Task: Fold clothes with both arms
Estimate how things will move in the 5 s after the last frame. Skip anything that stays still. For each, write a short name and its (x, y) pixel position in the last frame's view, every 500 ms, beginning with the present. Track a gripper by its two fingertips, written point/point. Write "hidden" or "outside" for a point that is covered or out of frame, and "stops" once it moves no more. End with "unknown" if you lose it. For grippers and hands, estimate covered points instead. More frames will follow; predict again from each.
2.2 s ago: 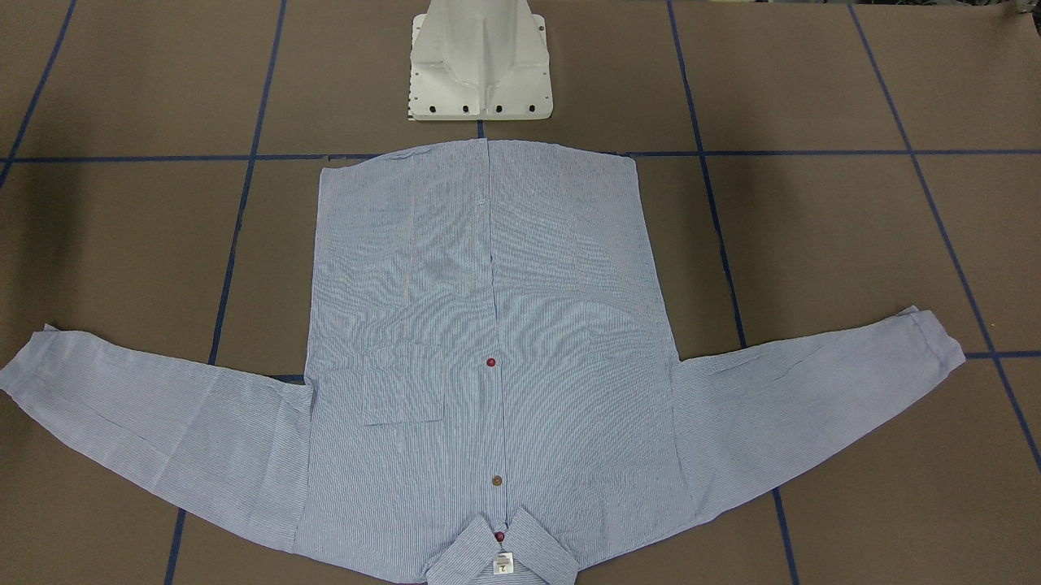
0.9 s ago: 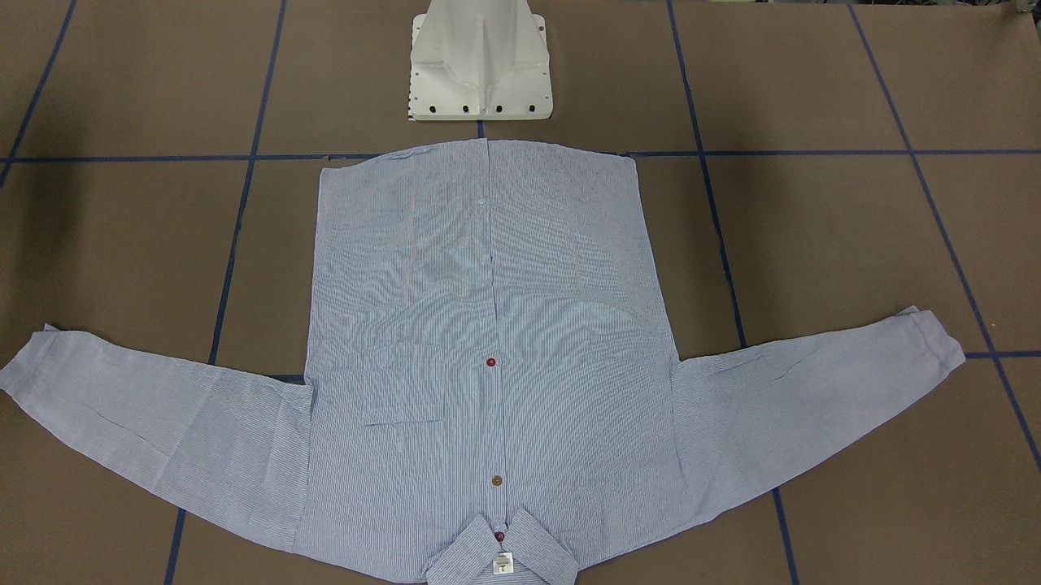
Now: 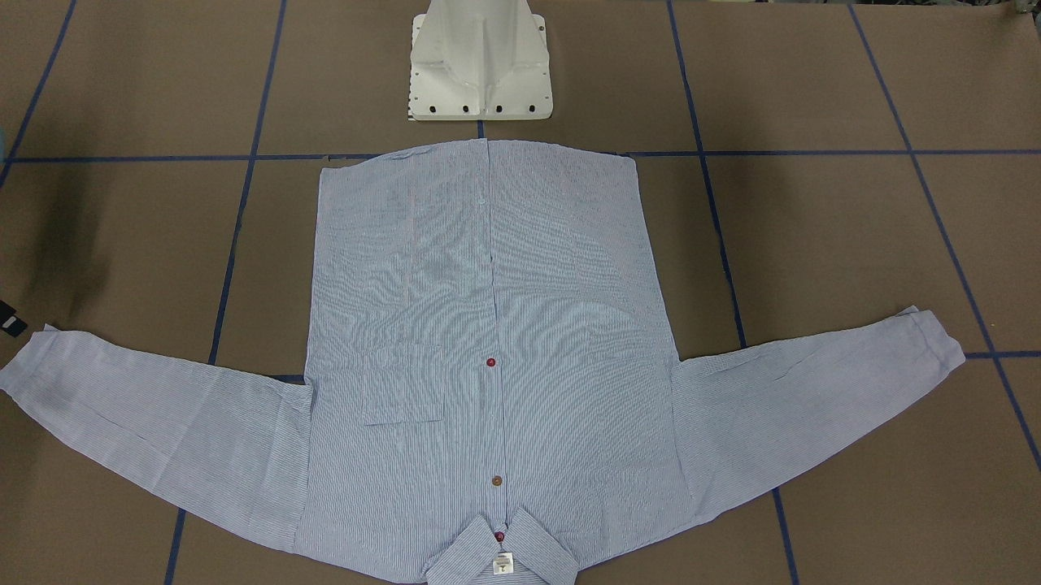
light blue striped shirt: (485, 380) (485, 380) (485, 380) (485, 380) (485, 380) (501, 379) (516, 378) (525, 376) (533, 374) stops
robot's left gripper: outside outside outside outside outside outside outside outside outside outside/(1014, 245) (1000, 315)/(940, 305)
robot's right gripper: (19, 330)/outside (41, 347)/(6, 327) (46, 345)/(14, 326) (41, 340)/(37, 338) (45, 335)/(45, 335) (122, 366)/(122, 366) (320, 379)/(319, 379) (515, 371)/(515, 370) (568, 353)/(568, 353) (604, 357)/(576, 344) (631, 348)/(577, 323)

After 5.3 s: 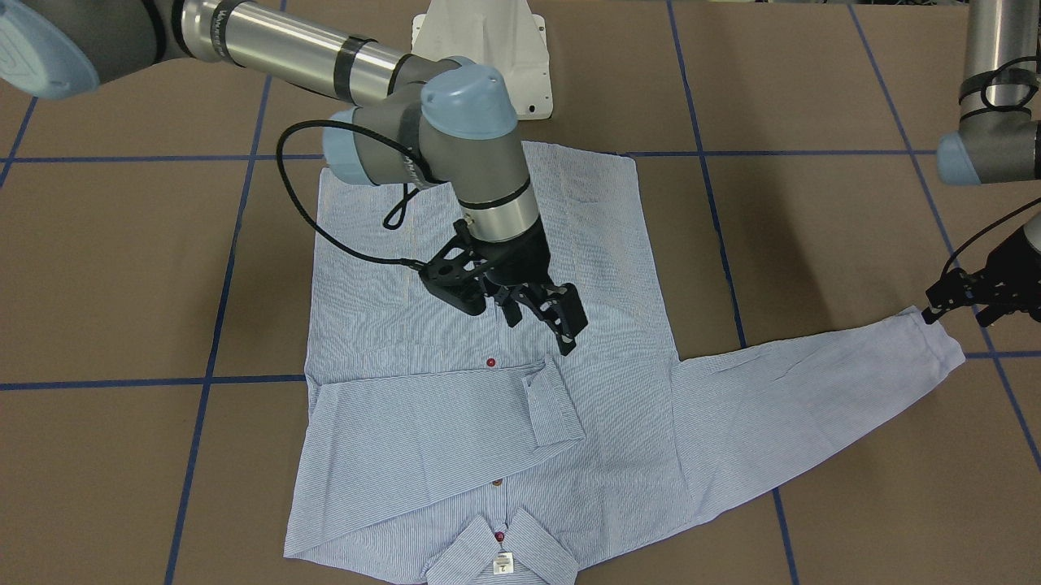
light blue striped shirt: (537, 374) (537, 374) (533, 374) (526, 374) (518, 373) (507, 371) (496, 369) stops
robot's left gripper: (979, 323)/(927, 319) (950, 320)/(916, 321) (933, 321)/(929, 321) (903, 324)/(903, 324) (725, 349)/(725, 349) (522, 325)/(521, 325) (420, 344)/(419, 344) (396, 332)/(388, 333) (432, 293)/(380, 295) (530, 246)/(485, 238) (566, 245)/(523, 238)
robot's right gripper: (571, 351)/(522, 326) (536, 345)/(487, 322) (536, 344)/(487, 321) (510, 343)/(462, 319) (386, 334)/(344, 311) (260, 325)/(215, 308) (191, 323)/(143, 308) (188, 321)/(141, 307) (232, 293)/(189, 277) (343, 209)/(304, 193) (363, 171)/(328, 152)

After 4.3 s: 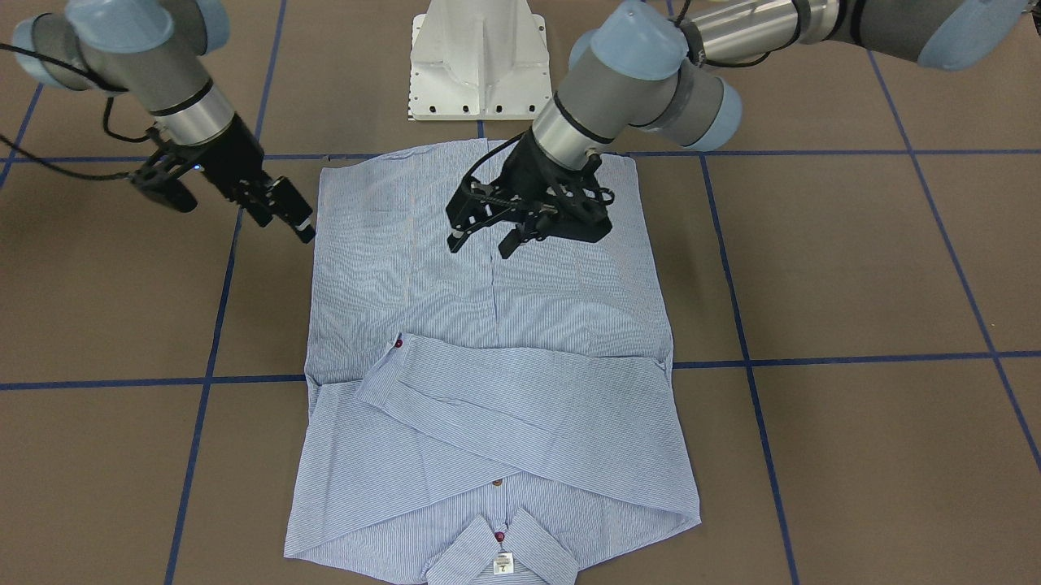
robot's left gripper: (500, 256)/(454, 249) (560, 243)/(516, 234) (571, 248)/(527, 241) (572, 250)/(528, 243) (573, 252)/(529, 245) (573, 252)/(530, 246) (583, 250)/(541, 245) (610, 204)/(569, 207) (636, 167)/(602, 174) (634, 157)/(604, 166) (637, 158)/(608, 167)
robot's right gripper: (312, 238)/(272, 223) (364, 174)/(327, 155) (357, 176)/(325, 156) (347, 180)/(317, 161) (343, 183)/(314, 165) (336, 184)/(317, 171) (328, 176)/(327, 176) stops

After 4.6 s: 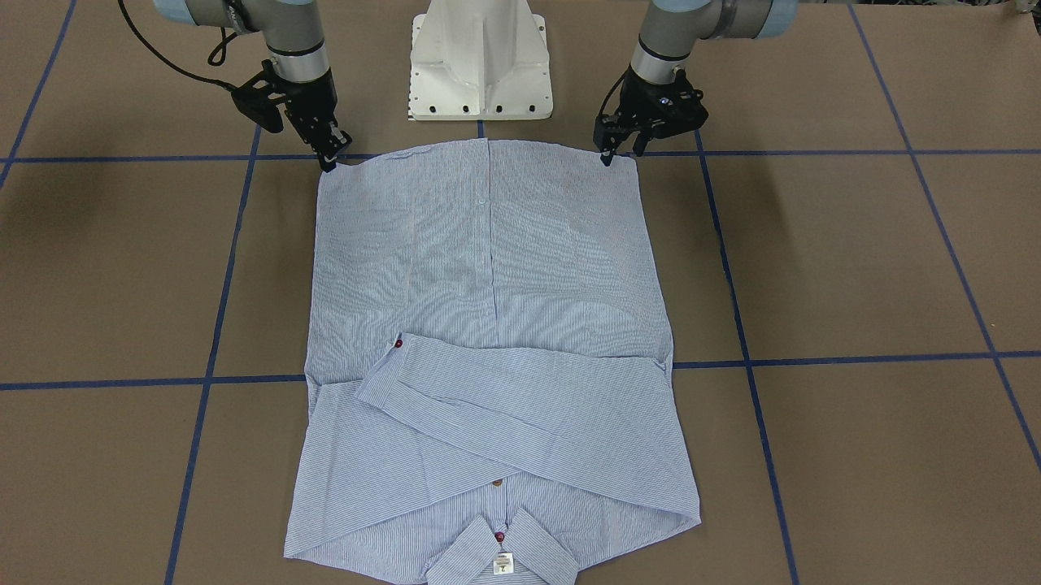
light blue striped shirt: (490, 367) (490, 367) (490, 367) (490, 367) (490, 364) (493, 352) (496, 340) (496, 331) (497, 327) (498, 334) (498, 350)
robot's left gripper: (634, 157)/(604, 165) (639, 159)/(610, 168) (640, 163)/(616, 170) (630, 167)/(626, 168) (636, 158)/(635, 158) (636, 129)/(636, 129) (632, 125)/(632, 125) (653, 126)/(653, 126) (682, 133)/(682, 133) (698, 170)/(698, 170) (694, 180)/(694, 181)
robot's right gripper: (330, 170)/(329, 170) (331, 170)/(330, 170) (331, 170)/(331, 169) (333, 169)/(332, 169) (336, 164)/(335, 164) (335, 135)/(334, 135) (338, 129)/(338, 129) (327, 125)/(327, 124) (314, 128)/(313, 128) (302, 135)/(302, 135) (291, 144)/(291, 144)

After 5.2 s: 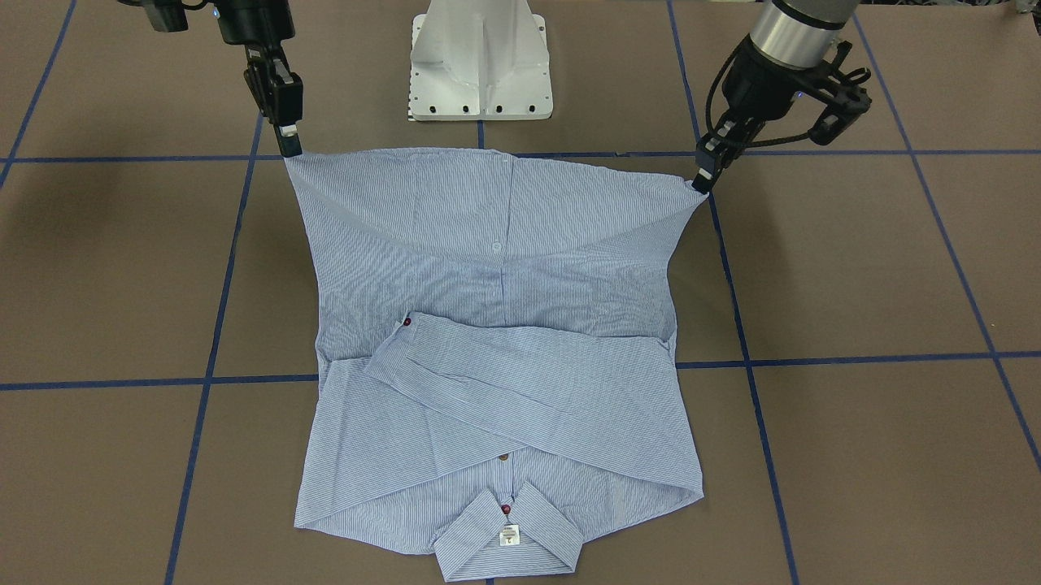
light blue striped shirt: (498, 356) (498, 381) (499, 406) (500, 422) stops
robot's left gripper: (700, 193)/(700, 193) (696, 259)/(696, 259) (710, 336)/(710, 336) (723, 407)/(723, 407) (712, 456)/(712, 456) (716, 477)/(716, 477) (717, 477)/(715, 480) (724, 475)/(719, 480) (736, 467)/(731, 472) (740, 464)/(736, 469) (744, 461)/(740, 466)
robot's right gripper: (294, 160)/(293, 160) (287, 244)/(287, 244) (277, 327)/(277, 326) (282, 406)/(282, 405) (289, 435)/(289, 435) (290, 458)/(290, 458) (302, 480)/(290, 459) (313, 439)/(299, 418) (325, 327)/(306, 308) (333, 324)/(314, 302) (331, 331)/(315, 311)

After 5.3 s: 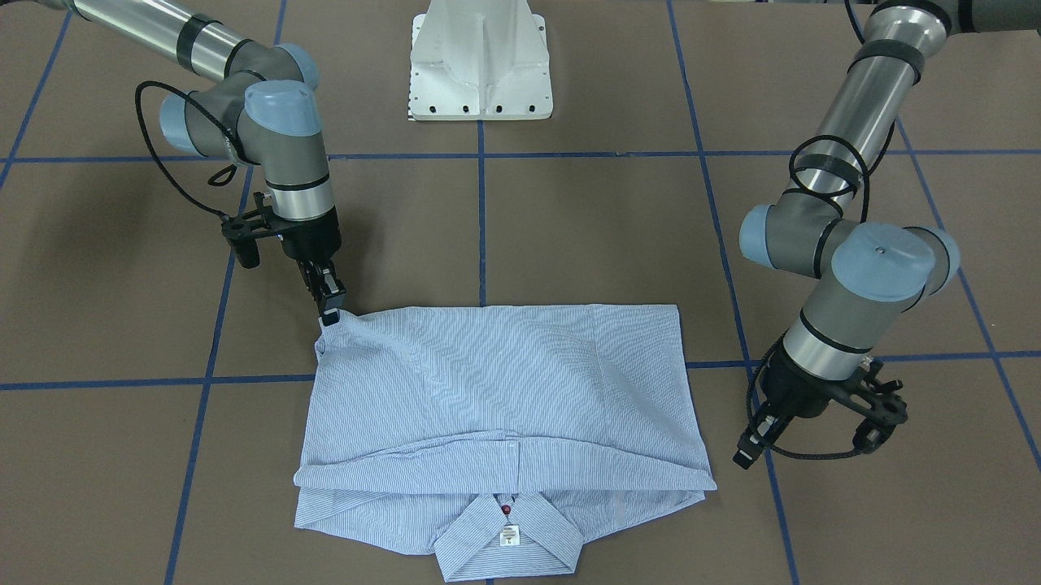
light blue striped shirt: (501, 426) (462, 358) (424, 291) (409, 251) (402, 232) (402, 232) (402, 232) (405, 233) (410, 234) (423, 248) (454, 291)
robot's left gripper: (744, 461)/(740, 465) (742, 458)/(738, 462) (728, 435)/(724, 439) (683, 354)/(678, 357) (633, 257)/(625, 262) (588, 234)/(572, 241) (578, 230)/(560, 238) (576, 231)/(559, 239) (573, 238)/(568, 240) (587, 263)/(587, 263) (614, 396)/(614, 396)
robot's right gripper: (332, 326)/(328, 321) (329, 288)/(329, 287) (338, 136)/(338, 136) (338, 60)/(324, 49) (345, 92)/(310, 61) (309, 183)/(269, 150) (291, 220)/(250, 186) (287, 228)/(246, 193) (288, 232)/(248, 196) (291, 236)/(250, 200) (297, 236)/(257, 202)

